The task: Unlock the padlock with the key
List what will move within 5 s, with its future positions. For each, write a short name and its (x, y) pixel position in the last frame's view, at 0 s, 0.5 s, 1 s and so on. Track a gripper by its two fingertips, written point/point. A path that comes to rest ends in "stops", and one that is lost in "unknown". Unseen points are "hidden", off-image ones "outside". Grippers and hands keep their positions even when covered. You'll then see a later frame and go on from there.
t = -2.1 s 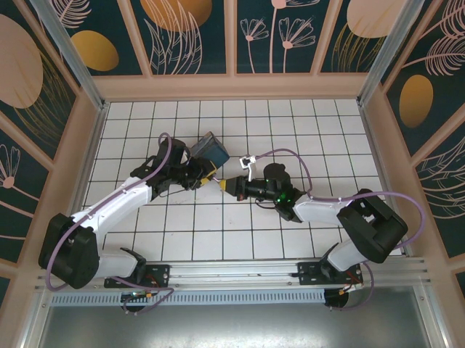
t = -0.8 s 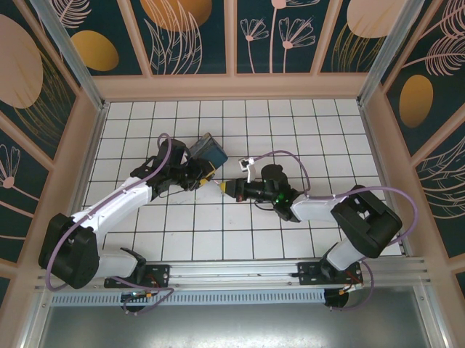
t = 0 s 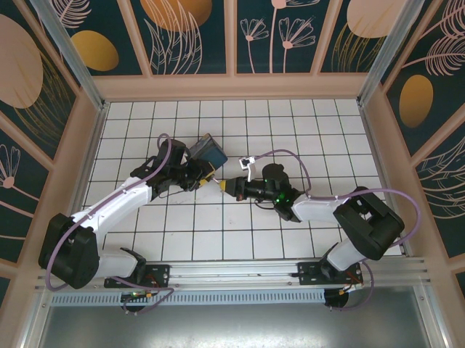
robot's right gripper: (221, 183)/(221, 183) (220, 182)/(220, 182) (218, 182)/(218, 182) (217, 183)/(217, 183) (215, 185)/(215, 185) (217, 185)/(217, 185) (217, 187)/(217, 186) (214, 184)/(214, 184) (214, 184)/(214, 184) (212, 181)/(213, 181) (211, 181)/(211, 181)

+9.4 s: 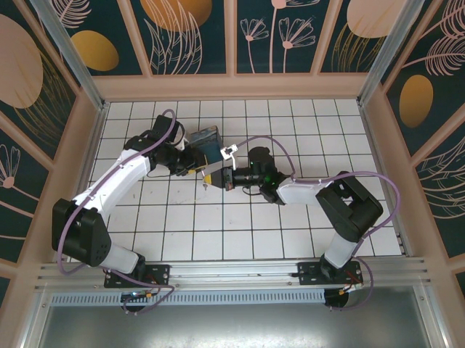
small silver key: (203, 175) (204, 178) (205, 181) (203, 178) (203, 177) (202, 176) (202, 175) (203, 175) (205, 172) (203, 170) (201, 166)
robot's left gripper: (199, 167)/(204, 164) (199, 167)/(204, 164) (199, 166)/(204, 163) (199, 167)/(204, 164) (198, 168)/(204, 165) (198, 168)/(204, 165) (198, 168)/(203, 166) (198, 168)/(204, 166) (201, 167)/(207, 165) (197, 164)/(202, 160) (193, 161)/(198, 156)
robot's right gripper: (206, 178)/(206, 178) (205, 179)/(205, 179) (207, 183)/(207, 183) (205, 180)/(205, 180) (205, 180)/(205, 180) (205, 179)/(205, 179) (204, 178)/(204, 178) (205, 177)/(205, 177) (206, 172)/(206, 172) (210, 166)/(212, 166) (208, 167)/(210, 166)

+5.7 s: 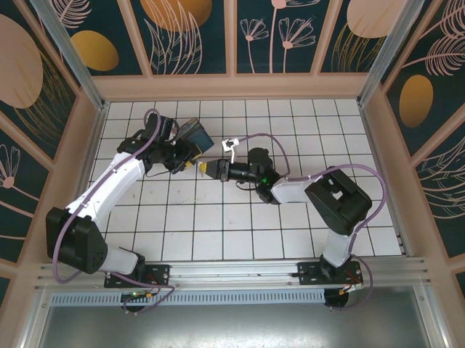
dark blue lock box: (188, 145) (186, 145) (184, 145) (182, 145) (181, 146) stops
robot's right gripper: (201, 165)/(203, 165) (200, 165)/(200, 165) (198, 162)/(198, 162) (198, 161)/(198, 161) (194, 165)/(194, 165) (195, 169)/(195, 169) (190, 181)/(191, 179) (206, 169)/(212, 164) (199, 167)/(202, 164) (196, 164)/(199, 162) (193, 162)/(195, 161)

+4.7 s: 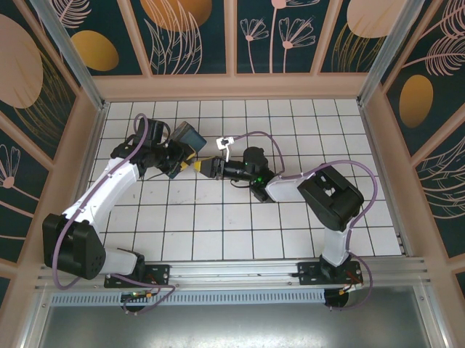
robot's right gripper: (195, 164)/(198, 162) (193, 162)/(195, 161) (195, 162)/(196, 162) (195, 162)/(195, 162) (190, 162)/(190, 162) (191, 166)/(191, 166) (189, 171)/(189, 171) (196, 180)/(200, 171) (201, 161)/(207, 155) (208, 182)/(213, 172) (199, 171)/(203, 162)

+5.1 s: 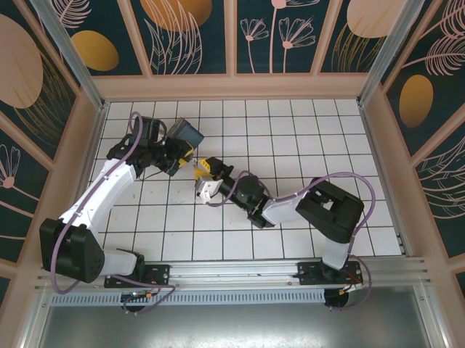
dark blue lock box: (177, 146) (177, 146) (178, 146) (178, 146) (177, 148) (180, 152) (191, 166) (193, 167) (195, 167) stops
robot's left gripper: (187, 157)/(190, 151) (187, 156)/(190, 151) (188, 156)/(191, 151) (187, 156)/(191, 150) (187, 157)/(190, 151) (186, 156)/(190, 150) (188, 165)/(193, 155) (181, 148)/(189, 137) (183, 165)/(191, 158) (185, 167)/(192, 162) (186, 166)/(192, 162)
robot's right gripper: (197, 168)/(201, 159) (199, 164)/(202, 156) (193, 160)/(196, 152) (193, 160)/(194, 156) (194, 159)/(194, 158) (193, 159)/(193, 158) (204, 170)/(204, 169) (216, 162)/(216, 162) (212, 162)/(212, 162) (206, 165)/(210, 165) (207, 158)/(215, 157)

